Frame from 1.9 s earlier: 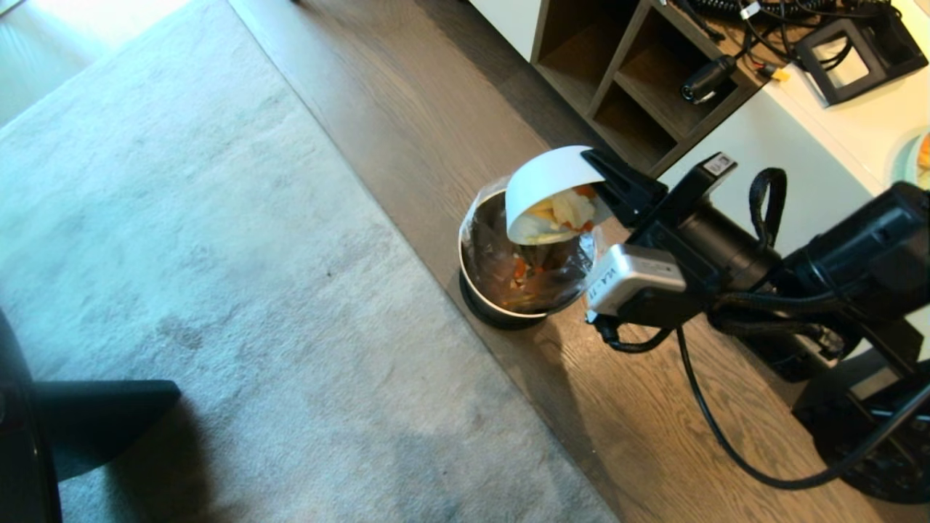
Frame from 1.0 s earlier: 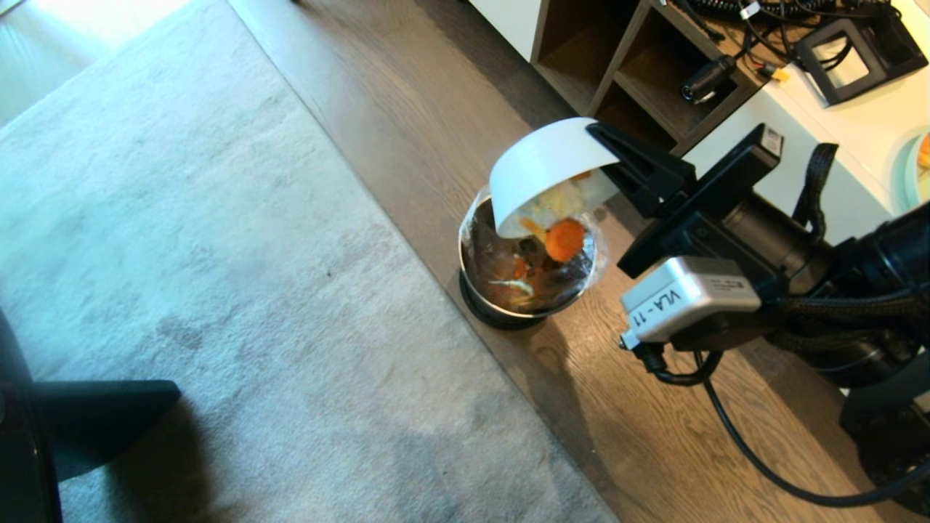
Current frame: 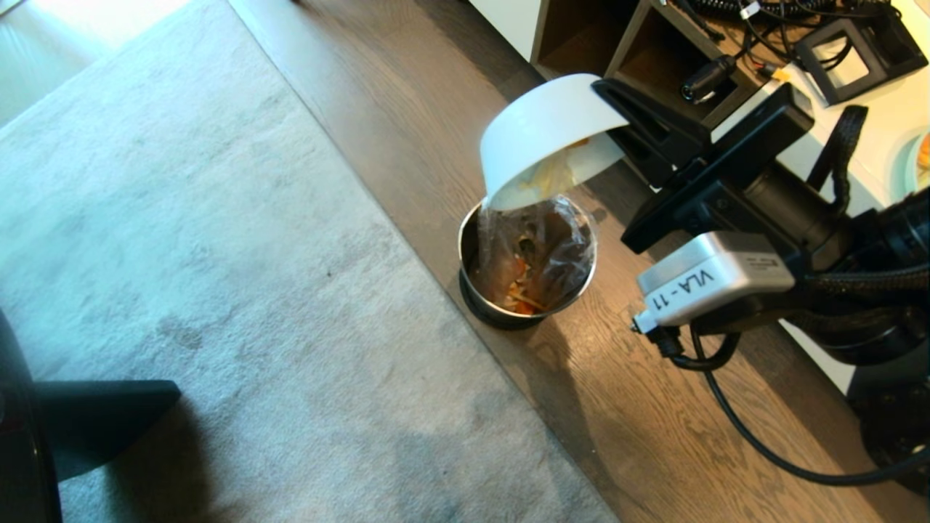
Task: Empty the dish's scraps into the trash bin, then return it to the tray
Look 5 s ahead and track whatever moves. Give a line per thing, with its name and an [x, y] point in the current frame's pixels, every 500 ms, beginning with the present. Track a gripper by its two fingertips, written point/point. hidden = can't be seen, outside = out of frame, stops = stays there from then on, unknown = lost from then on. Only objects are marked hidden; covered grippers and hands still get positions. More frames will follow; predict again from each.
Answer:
light blue bowl: [554, 141] [557, 121] [564, 106] [586, 99] [592, 70] [588, 74] [606, 54] [623, 33] [675, 40] [700, 107] [724, 135]
orange and pale food scraps: [552, 174] [554, 158] [558, 151] [577, 153] [562, 200] [541, 227] [531, 250] [521, 273] [517, 282] stops
robot's right gripper: [590, 89]/[593, 86] [600, 62]/[602, 58] [615, 41]/[618, 36] [640, 37]/[644, 32] outside outside outside outside outside [753, 54]/[757, 52] [772, 93]/[775, 91]

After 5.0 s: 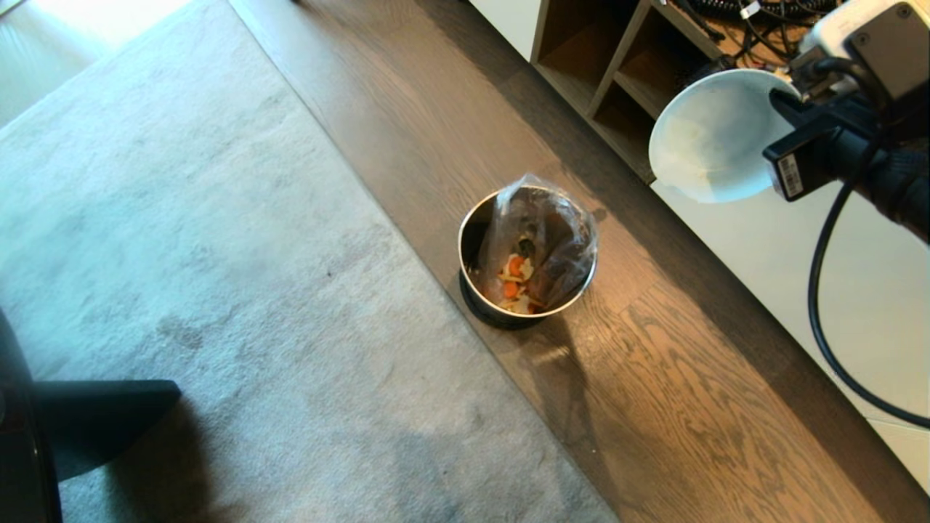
light blue bowl: [724, 135] [726, 151] [720, 192] [757, 260] [824, 349] [891, 437] [909, 496] [902, 507] [894, 519] stops
robot's right gripper: [772, 93]/[775, 91] [771, 113]/[773, 111] [759, 163]/[761, 162] [799, 248]/[801, 248] [866, 334]/[868, 334] outside outside outside outside stops

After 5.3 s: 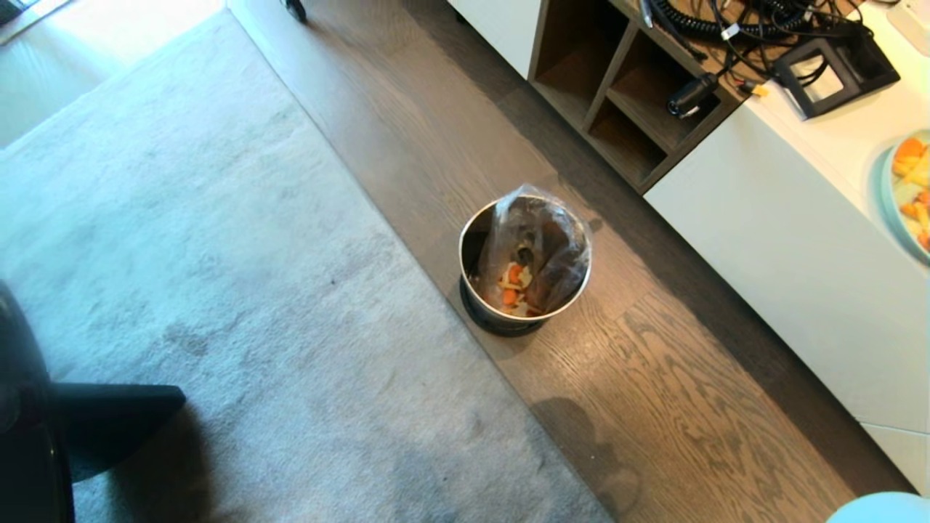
orange and pale food scraps: [514, 289] [513, 305] [511, 324] [510, 343] [509, 362] [508, 382] [506, 402] [506, 416] [506, 417] [505, 409] [503, 384]

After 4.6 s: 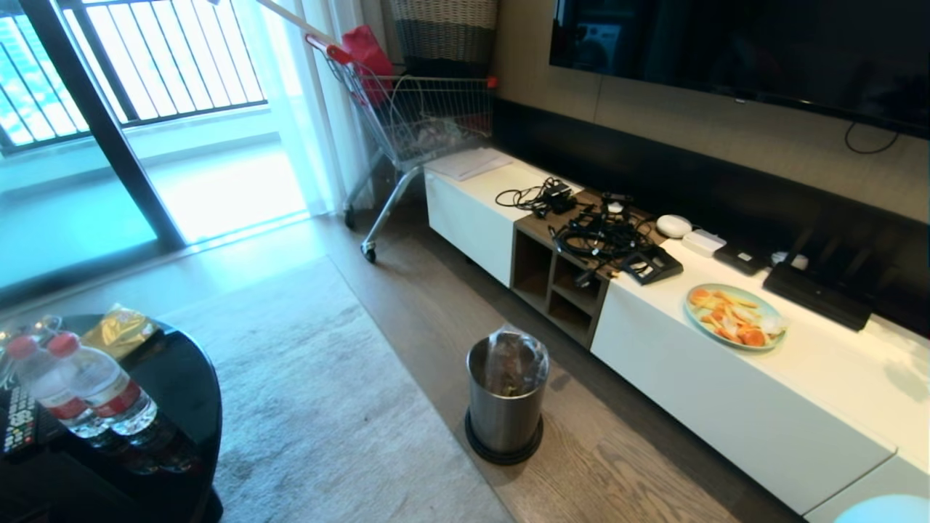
orange and pale food scraps: [504, 407] [502, 381] [500, 363] [500, 359] [524, 360] [611, 375] [718, 417] [834, 483] [881, 514] hidden hidden

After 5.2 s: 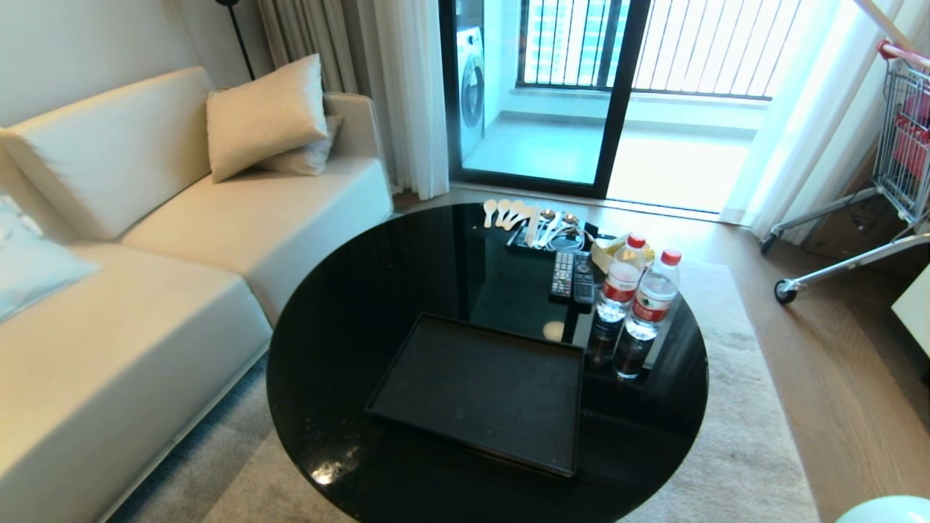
light blue bowl: [898, 522] [839, 479] [780, 437] [600, 353] [540, 373] [534, 393] [529, 401] [533, 395] stops
robot's right gripper: outside outside [808, 402]/[809, 400] [616, 329]/[617, 329] [570, 366]/[571, 366] [563, 391]/[564, 390] [559, 398]/[561, 398] [560, 392]/[562, 392] [557, 388]/[579, 391] [547, 365]/[591, 373] [574, 307]/[606, 309]

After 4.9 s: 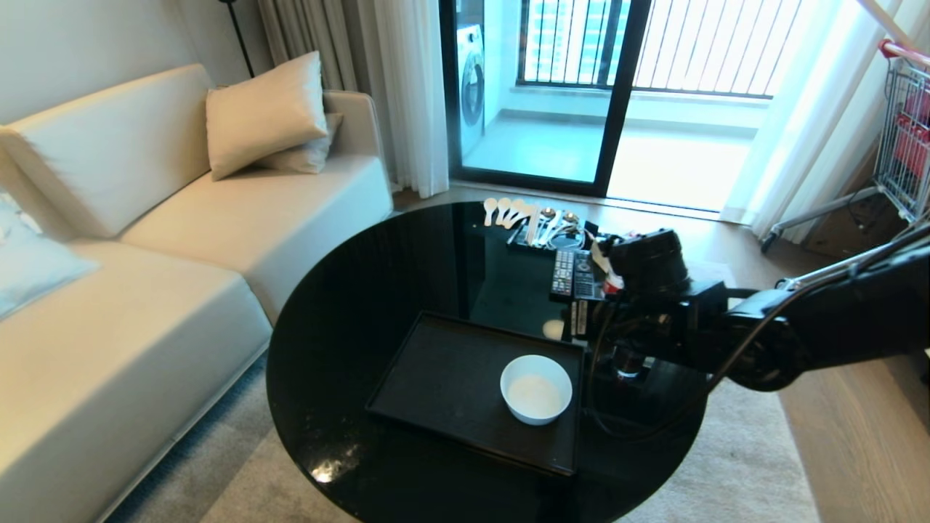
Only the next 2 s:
robot's right gripper: [566, 314]/[602, 316] [691, 275]/[693, 275] [892, 362]/[894, 362] outside outside

